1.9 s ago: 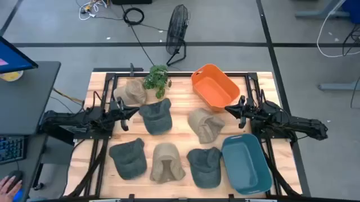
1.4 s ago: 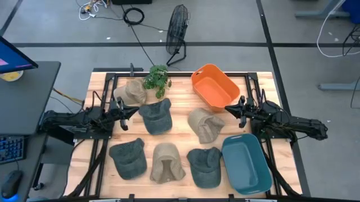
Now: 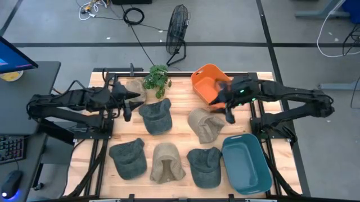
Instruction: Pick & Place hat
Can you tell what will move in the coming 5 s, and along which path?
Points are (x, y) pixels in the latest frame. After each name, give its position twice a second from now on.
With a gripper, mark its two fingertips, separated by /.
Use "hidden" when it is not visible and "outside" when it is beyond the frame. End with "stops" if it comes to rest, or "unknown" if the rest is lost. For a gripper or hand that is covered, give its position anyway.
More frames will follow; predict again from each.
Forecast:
beige cap: (206, 125) (206, 125) (206, 125) (206, 125) (222, 144) (238, 163) (242, 166) (242, 160) stops
robot's left gripper: (141, 95)/(144, 102) (142, 96)/(145, 103) (142, 96)/(145, 103) (142, 96)/(145, 103) (142, 96)/(145, 103) (142, 96)/(145, 103) (142, 96)/(145, 103) (142, 96)/(145, 103) (143, 97)/(145, 103) (146, 110)/(147, 116) (148, 113)/(149, 118)
robot's right gripper: (210, 113)/(209, 106) (208, 123)/(206, 116) (207, 122)/(204, 117) (207, 119)/(207, 118) (214, 121)/(214, 121) (243, 155)/(243, 155) (246, 156)/(246, 156) (244, 153)/(244, 152) (246, 163)/(247, 158) (234, 167)/(233, 158) (211, 172)/(208, 164)

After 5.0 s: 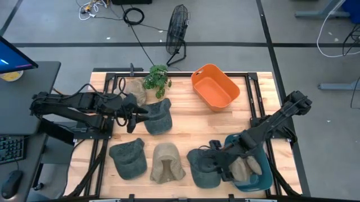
dark green cap: (205, 167) (204, 167) (204, 166) (204, 145) (213, 90) (215, 82) (215, 86) (216, 89) stops
robot's right gripper: (211, 172)/(208, 164) (205, 173)/(203, 165) (205, 170)/(204, 169) (206, 146)/(206, 145) (217, 93)/(216, 93) (218, 82)/(218, 82) (218, 91)/(218, 91) (218, 94)/(217, 93) (218, 95)/(217, 93) (221, 94)/(219, 90) (223, 115)/(222, 111)

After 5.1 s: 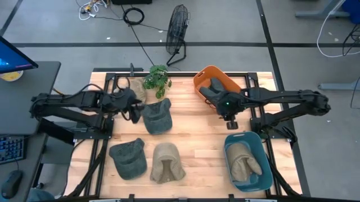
dark green cap: (156, 116) (156, 116) (156, 116) (157, 116) (176, 118) (184, 123) (185, 127) (184, 126) (188, 123) (195, 122) (217, 90)
robot's left gripper: (142, 102)/(145, 106) (145, 102)/(148, 107) (152, 115)/(154, 120) (155, 119)/(156, 120) (172, 120)/(172, 120) (178, 123)/(178, 124) (180, 127)/(180, 127) (179, 126)/(179, 126) (180, 124)/(180, 125) (179, 118)/(179, 126) (179, 119)/(179, 125)
robot's right gripper: (219, 118)/(218, 114) (207, 121)/(206, 117) (203, 122)/(203, 117) (202, 122)/(202, 115) (191, 120)/(190, 112) (183, 123)/(181, 115) (187, 128)/(184, 120) (187, 125)/(187, 125) (190, 126)/(190, 126) (197, 121)/(197, 121) (221, 93)/(221, 93)

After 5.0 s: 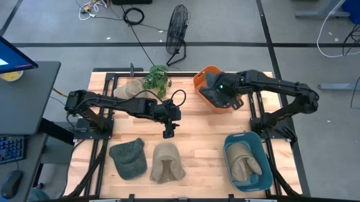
dark green cap: (129, 159) (129, 159) (129, 159) (129, 159) (129, 159) (129, 159) (129, 159) (129, 159) (128, 160) (129, 160) (137, 156)
robot's left gripper: (179, 119)/(179, 125) (179, 118)/(179, 125) (178, 112)/(179, 118) (177, 113)/(178, 120) (166, 112)/(168, 118) (146, 126)/(148, 132) (129, 148)/(131, 154) (128, 152)/(131, 158) (129, 158)/(131, 163) (125, 161)/(127, 167) (136, 163)/(136, 163)
robot's right gripper: (221, 93)/(221, 93) (223, 95)/(223, 95) (225, 100)/(224, 99) (225, 99)/(222, 95) (225, 101)/(224, 95) (215, 103)/(215, 98) (208, 111)/(207, 105) (205, 112)/(204, 106) (202, 116)/(201, 110) (201, 116)/(201, 111) (195, 119)/(195, 113)

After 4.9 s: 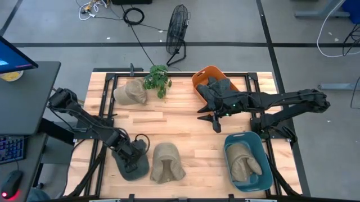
dark green cap: (131, 160) (163, 142) (174, 135) (177, 132) (180, 130) (192, 119) (211, 85) (219, 86) (218, 87) stops
robot's left gripper: (132, 162)/(132, 163) (159, 144)/(159, 144) (170, 135)/(170, 135) (176, 133)/(176, 133) (177, 125)/(177, 128) (171, 115)/(173, 121) stops
robot's right gripper: (197, 118)/(197, 113) (179, 126)/(177, 120) (176, 132)/(174, 126) (179, 133)/(178, 128) (183, 130)/(183, 130) (195, 123)/(195, 123) (214, 92)/(214, 92) (222, 90)/(222, 90) (221, 101)/(221, 100) (223, 103)/(221, 100) (228, 99)/(227, 94)

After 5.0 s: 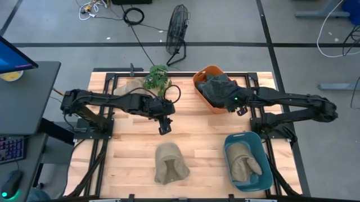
robot's left gripper: (170, 115)/(172, 121) (171, 111)/(173, 117) (171, 111)/(173, 117) (169, 110)/(170, 117) (139, 103)/(141, 109) (134, 104)/(137, 109) (159, 125)/(160, 130) (163, 145)/(163, 151) (169, 152)/(169, 159) (167, 156)/(167, 162) (171, 157)/(171, 157)
robot's right gripper: (228, 99)/(227, 94) (221, 91)/(221, 91) (218, 100)/(218, 100) (216, 96)/(216, 96) (214, 94)/(214, 94) (209, 105)/(209, 102) (202, 112)/(202, 105) (197, 116)/(197, 109) (193, 120)/(194, 113) (195, 127)/(194, 121) (193, 129)/(193, 122)

